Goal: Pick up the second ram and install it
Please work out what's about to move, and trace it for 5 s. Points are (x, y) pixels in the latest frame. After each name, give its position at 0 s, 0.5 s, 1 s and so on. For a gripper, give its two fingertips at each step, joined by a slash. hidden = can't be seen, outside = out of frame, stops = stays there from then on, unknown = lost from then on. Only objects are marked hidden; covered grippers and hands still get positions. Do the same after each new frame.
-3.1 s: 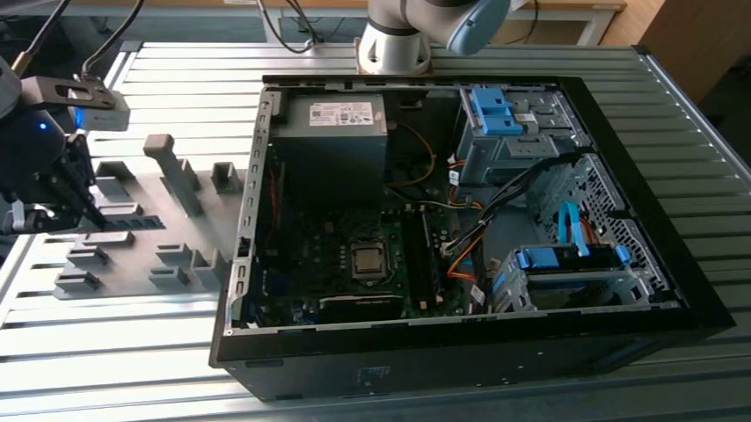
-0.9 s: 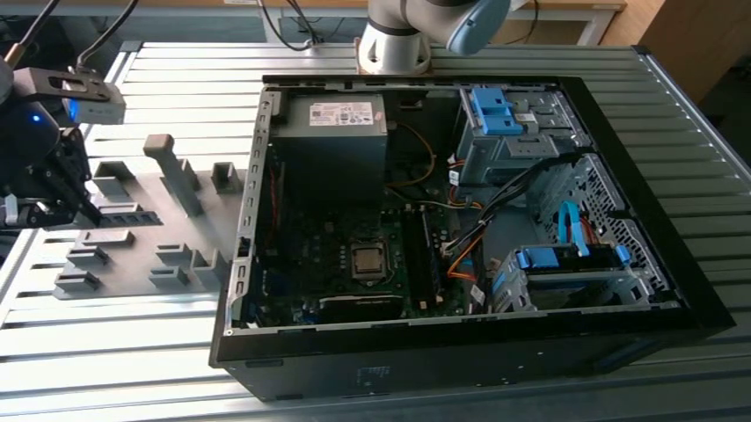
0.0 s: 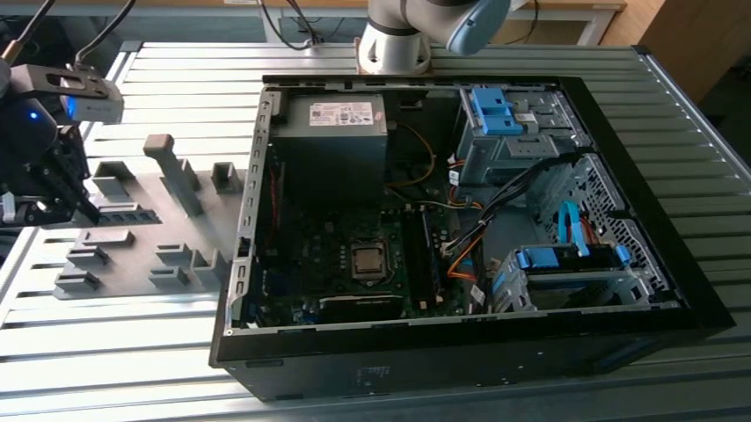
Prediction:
green RAM stick: (100, 219) (98, 218) (97, 216) (95, 215) (93, 213) (92, 211) (90, 210) (89, 208) (87, 206) stops
gripper: (95, 220)/(94, 223) (94, 219)/(93, 222) (92, 217)/(91, 220) (91, 216)/(90, 219) (89, 214)/(88, 217) (87, 212)/(86, 215) (85, 210)/(84, 213) (84, 208)/(82, 211) (82, 207)/(81, 210) stops

